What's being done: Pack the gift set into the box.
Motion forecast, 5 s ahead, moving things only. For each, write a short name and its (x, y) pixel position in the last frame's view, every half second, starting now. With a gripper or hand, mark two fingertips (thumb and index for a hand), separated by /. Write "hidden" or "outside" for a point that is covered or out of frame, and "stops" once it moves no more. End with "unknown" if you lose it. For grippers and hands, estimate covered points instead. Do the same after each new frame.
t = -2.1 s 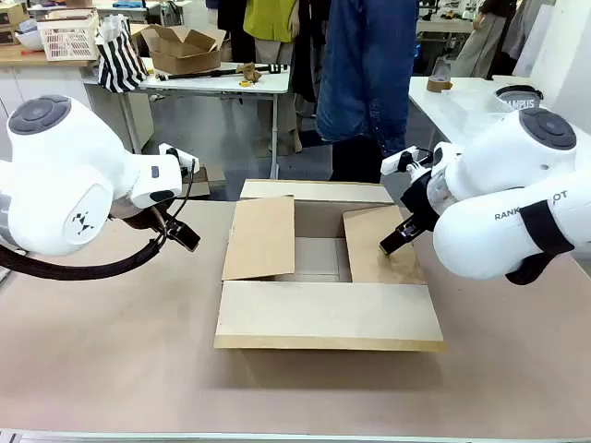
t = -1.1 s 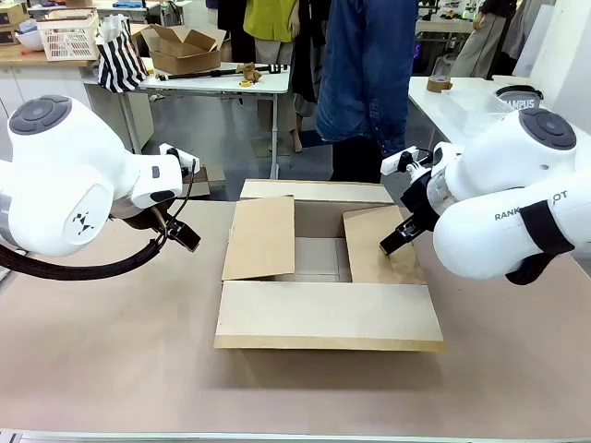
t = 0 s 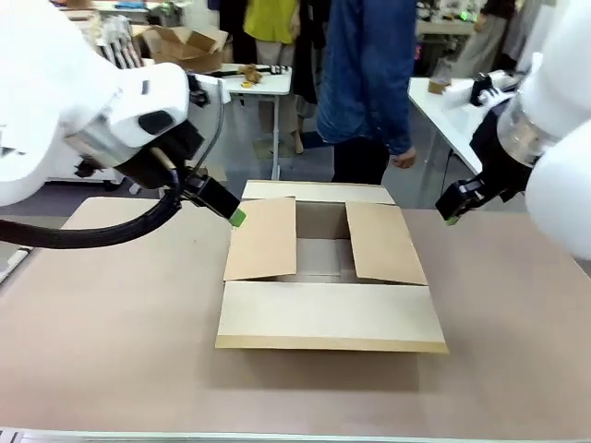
yellow and black highlighter: hidden hidden hidden hidden (503, 105) (488, 108) (487, 110) (486, 113) (485, 115) (484, 118) (483, 120)
hand on the left: (411, 162)/(404, 167) (458, 148)/(453, 154) (505, 135)/(502, 141) (524, 119)/(521, 126) (501, 101)/(497, 108) (494, 102)/(489, 109) (496, 100)/(491, 107) (498, 98)/(493, 106) (501, 97)/(495, 104) (503, 95)/(498, 103) (505, 94)/(500, 101)
robot's left gripper: (239, 221)/(203, 200) (246, 225)/(223, 223) (160, 124)/(181, 178) (135, 134)/(147, 181) (143, 139)/(155, 188) (171, 137)/(162, 185) (305, 127)/(255, 158) (306, 129)/(256, 159) (306, 131)/(256, 160) (297, 150)/(245, 169) (297, 150)/(245, 169)
robot's right gripper: (499, 197)/(447, 217) (465, 204)/(421, 202) (454, 180)/(447, 135) (485, 142)/(512, 77) (475, 149)/(497, 85) stops

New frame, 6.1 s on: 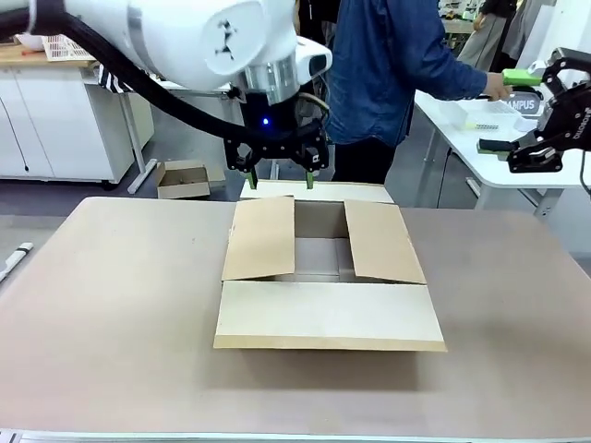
white marker with black cap: (494, 96) (479, 106) (481, 118) (481, 122) (481, 123) (481, 123) (481, 123) (481, 123) (481, 123) (481, 123) hidden
white digital display device: (526, 125) (526, 125) (526, 125) (526, 125) (526, 125) (526, 125) (526, 124) (526, 123) (528, 109) (530, 96) hidden
hand on the left: (510, 90)/(505, 98) (495, 101)/(489, 108) (492, 109)/(487, 117) (491, 111)/(486, 120) (501, 103)/(496, 111) (514, 93)/(509, 100) (524, 90)/(521, 96) (529, 113)/(534, 119) (535, 104)/(539, 112) (539, 90)/(541, 100) outside
robot's left gripper: (311, 185)/(259, 185) (304, 227)/(258, 217) (301, 237)/(260, 221) (290, 243)/(250, 226) (285, 235)/(245, 218) (276, 209)/(235, 191) (257, 190)/(212, 177) (239, 185)/(190, 180) (202, 196)/(151, 199) (217, 221)/(175, 234) (217, 225)/(176, 240)

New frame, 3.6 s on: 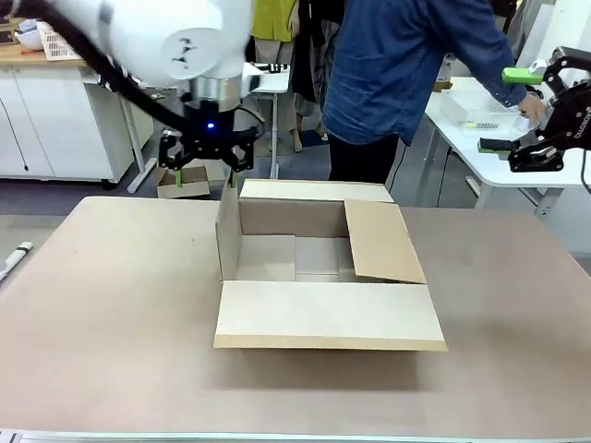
white digital display device: (525, 123) (528, 106) (530, 96) hidden hidden hidden hidden hidden hidden hidden hidden
hand on the left: (530, 117)/(537, 124) (536, 100)/(539, 109) (539, 90)/(541, 100) outside outside outside outside outside outside (510, 76)/(502, 85) (522, 78)/(514, 88)
robot's left gripper: (234, 186)/(184, 183) (199, 198)/(148, 203) (216, 225)/(175, 239) stops
robot's right gripper: (478, 146)/(501, 81) (478, 146)/(501, 81) (478, 146)/(501, 81) (478, 146)/(501, 81) (418, 182)/(416, 129) (345, 245)/(316, 218) (351, 240)/(308, 225) (351, 240)/(308, 225) (353, 236)/(307, 225) (384, 227)/(337, 226) (372, 223)/(328, 233)

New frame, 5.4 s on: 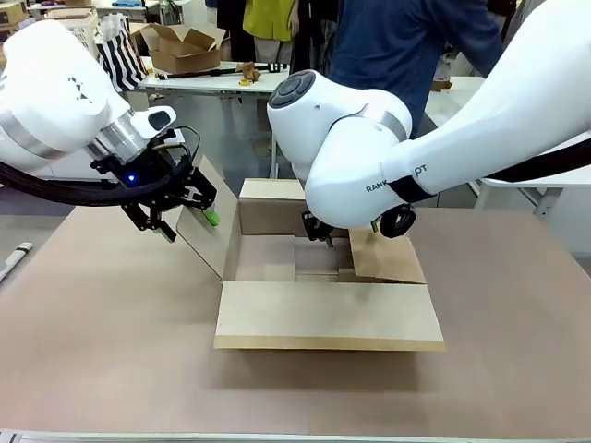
gray CAMPUS pouch: hidden hidden hidden (520, 60) hidden hidden hidden (478, 99) stops
hand on the left: outside outside outside (526, 49)/(520, 58) outside outside outside (475, 94)/(468, 102) (475, 96)/(469, 104) (476, 91)/(471, 99) (478, 82)/(472, 90)
robot's right gripper: (371, 231)/(329, 244) (396, 224)/(355, 242) (407, 210)/(364, 228) (449, 196)/(399, 213) (474, 206)/(419, 220) (470, 207)/(416, 213) (479, 218)/(428, 217) (495, 228)/(446, 220) (488, 228)/(438, 221) stops

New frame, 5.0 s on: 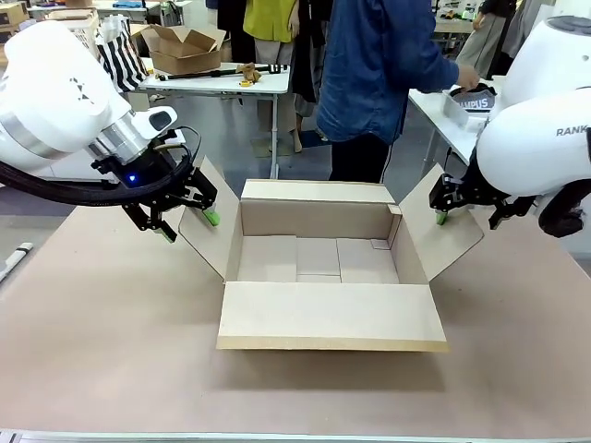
white perforated plastic basket: (481, 112) (481, 112) (481, 112) (481, 112) (481, 112) (481, 112) (481, 112) (482, 107) (484, 96) (480, 80) (461, 80)
gray CAMPUS pouch: (476, 100) (476, 100) (476, 100) (476, 100) (476, 100) (476, 100) (476, 100) (477, 95) (480, 85) (481, 69) (469, 72)
yellow and black highlighter: (481, 126) (481, 126) (481, 126) (481, 126) (481, 126) hidden hidden hidden hidden (476, 95) (452, 96)
hand on the left: (478, 82)/(472, 90) (423, 141)/(414, 149) (393, 171)/(384, 178) (395, 171)/(386, 177) (405, 168)/(397, 175) (443, 141)/(436, 151) (480, 114)/(476, 126) (498, 100)/(495, 114) (502, 92)/(497, 105) (494, 73)/(489, 86) (463, 72)/(459, 83)

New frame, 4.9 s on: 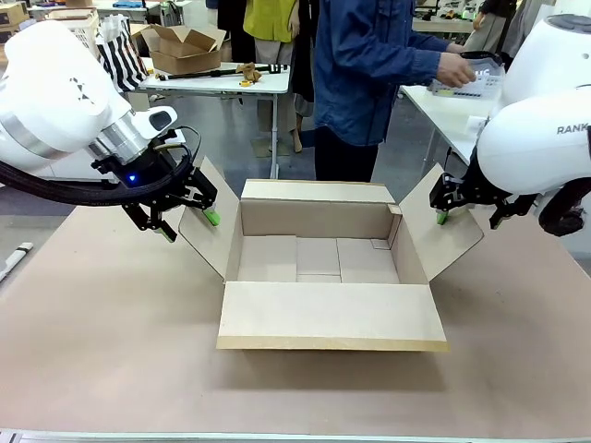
white perforated plastic basket: (466, 78) (440, 89) (392, 102) (358, 116) (340, 151) (326, 216) (322, 247) (322, 254) stops
gray CAMPUS pouch: (474, 70) (450, 78) (411, 92) (383, 106) (370, 140) (358, 203) (356, 241) (355, 249) stops
yellow and black highlighter: (460, 94) (418, 102) (356, 111) (312, 122) (289, 156) (271, 217) (269, 250) (269, 258) stops
white marker with black cap: hidden hidden hidden (317, 122) (295, 156) (279, 217) (276, 250) (276, 258) stops
white digital display device: hidden (425, 92) (371, 99) (335, 111) (317, 145) (301, 210) (297, 246) (297, 253) stops
hand on the left: (474, 71)/(468, 82) (421, 77)/(422, 88) (348, 83)/(351, 95) (298, 86)/(294, 100) (275, 116)/(265, 132) (257, 183)/(243, 202) (258, 219)/(240, 241) (270, 197)/(259, 216) (284, 162)/(281, 178) outside outside
hand on the right: (461, 54)/(471, 55) (450, 60)/(462, 63) (428, 77)/(440, 84) (415, 97)/(423, 109) (407, 131)/(416, 145) (393, 190)/(407, 204) (388, 230)/(402, 242) (388, 206)/(397, 219) (389, 167)/(392, 183) (387, 168)/(390, 181) (384, 179)/(390, 188)

